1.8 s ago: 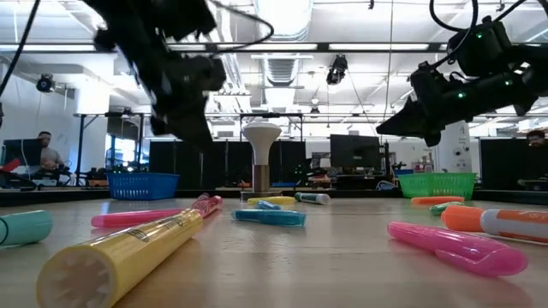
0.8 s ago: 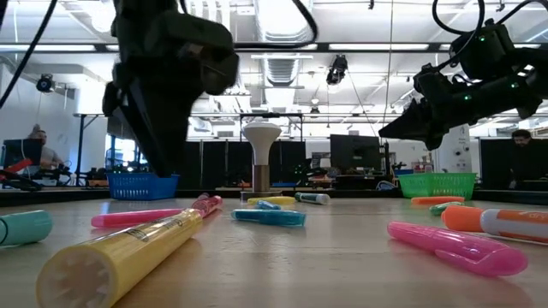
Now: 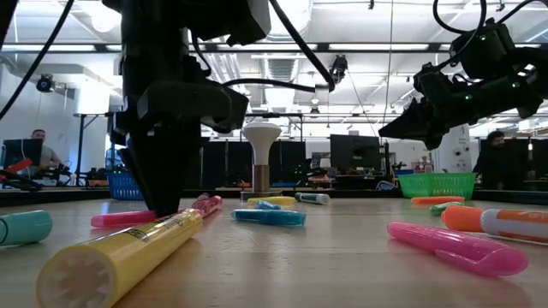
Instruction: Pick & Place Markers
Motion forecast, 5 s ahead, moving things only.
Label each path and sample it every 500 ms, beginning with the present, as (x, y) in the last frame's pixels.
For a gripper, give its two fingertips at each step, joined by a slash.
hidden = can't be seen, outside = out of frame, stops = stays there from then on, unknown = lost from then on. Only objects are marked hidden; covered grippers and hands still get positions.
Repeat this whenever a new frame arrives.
pink highlighter: (139, 218) (106, 207) (12, 94) hidden hidden hidden hidden hidden hidden hidden hidden
robot's left gripper: (156, 223)/(163, 226) (127, 208)/(128, 209) (3, 98)/(6, 96) outside outside outside (152, 113)/(161, 105) (75, 168)/(82, 162) (18, 197)/(23, 197) outside (17, 192)/(19, 192)

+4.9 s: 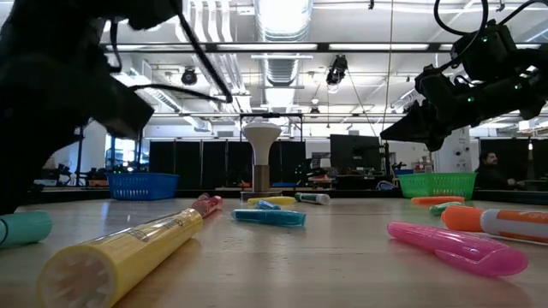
coral red highlighter: (206, 206) (206, 206) (206, 206) (206, 206) (206, 206) (206, 206) (206, 206) (207, 206) (208, 206) (209, 206) (215, 181)
robot's left gripper: outside outside outside outside outside (166, 125)/(179, 117) (179, 163)/(193, 158) (186, 193)/(200, 191) (193, 193)/(207, 191) (198, 202)/(212, 200) (168, 213)/(180, 213)

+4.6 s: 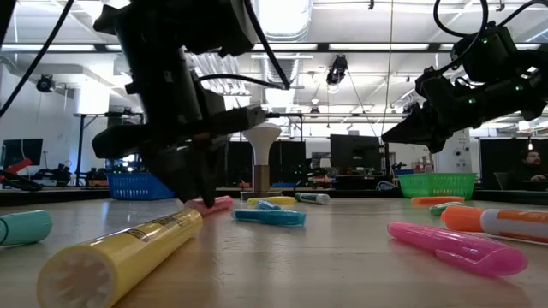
coral red highlighter: (210, 206) (216, 175) (232, 137) (279, 81) (285, 71) (290, 61) (311, 69) (356, 102) (401, 135) hidden hidden
robot's left gripper: (194, 205)/(208, 203) (159, 210)/(169, 211) (233, 142)/(238, 139) (276, 96)/(277, 91) (290, 79)/(290, 74) (289, 80)/(290, 75) (296, 81)/(296, 72) (279, 92)/(279, 82) (265, 99)/(264, 89) (264, 98)/(262, 88) (259, 105)/(258, 95)
robot's right gripper: (381, 139)/(381, 139) (381, 140)/(381, 140) (377, 119)/(377, 119) (361, 65)/(359, 77) (304, 47)/(304, 67) (290, 34)/(289, 49) (288, 40)/(287, 45) (319, 56)/(320, 60) (398, 129)/(402, 129) (420, 160)/(423, 159) (433, 177)/(441, 172)

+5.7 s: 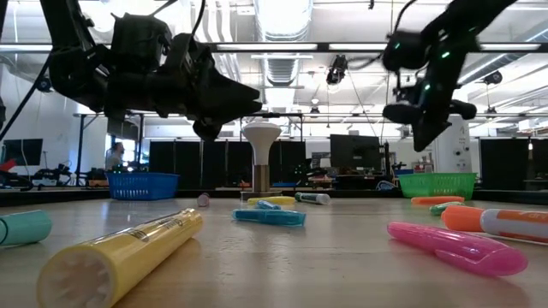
orange and white marker: (517, 224) (517, 224) (517, 224) (514, 223) (510, 222) (506, 222) (382, 146) (329, 98) (313, 81) (305, 74) (304, 75)
robot's left gripper: (259, 107)/(257, 97) (259, 96)/(259, 96) (258, 95)/(258, 95) (256, 101)/(256, 101) (255, 103)/(255, 103) (251, 109)/(251, 109) (247, 132)/(247, 132) (268, 113)/(269, 106) (287, 73)/(288, 64) (294, 67)/(295, 57) (303, 51)/(304, 42)
robot's right gripper: (417, 151)/(418, 151) (397, 132)/(397, 132) (422, 139)/(425, 143) (499, 155)/(509, 169) outside outside (402, 161)/(396, 166) (328, 113)/(325, 117) (307, 88)/(305, 92) (301, 84)/(300, 89) (301, 88)/(299, 93)

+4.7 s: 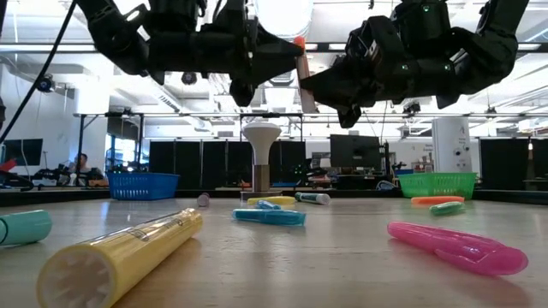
orange and white marker: (304, 74) (305, 75) (272, 82) (217, 103) (175, 136) (164, 154) (159, 160) (145, 171) hidden hidden hidden
robot's left gripper: (298, 62)/(300, 53) (303, 50)/(304, 44) (288, 63)/(289, 58) (221, 85)/(224, 83) (185, 121)/(188, 120) (176, 143)/(179, 143) (173, 148)/(177, 148) (155, 164)/(159, 164) (154, 159)/(160, 160) (176, 142)/(178, 142) (224, 116)/(224, 116)
robot's right gripper: (300, 87)/(299, 91) (301, 86)/(299, 93) (303, 95)/(300, 107) (306, 108)/(303, 118) (308, 115)/(305, 123) (308, 115)/(305, 123) (308, 115)/(305, 122) (308, 115)/(305, 122) (308, 115)/(305, 122) (309, 124)/(307, 129) (312, 144)/(316, 148)

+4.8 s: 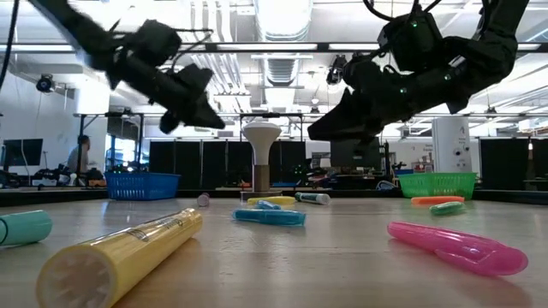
green highlighter: (447, 209) (447, 209) (447, 209) (450, 209) (459, 210) (460, 210) (460, 210) (460, 210) (460, 210) (465, 210) (468, 210)
robot's left gripper: (220, 125)/(220, 125) (215, 108)/(215, 108) (215, 113)/(215, 113) (214, 114)/(214, 114) (214, 118)/(214, 118) (214, 118)/(214, 118) (212, 130)/(212, 129) (216, 123)/(216, 123) (218, 121)/(218, 120) (221, 126)/(221, 125) (235, 109)/(235, 109)
robot's right gripper: (307, 133)/(309, 137) (335, 177)/(346, 180) (451, 193)/(433, 194) (452, 216)/(433, 214) (428, 200)/(427, 200) (428, 168)/(428, 168) (475, 184)/(467, 187) (468, 192)/(459, 194) (455, 195)/(448, 198) (449, 211)/(443, 211) (451, 219)/(448, 218)

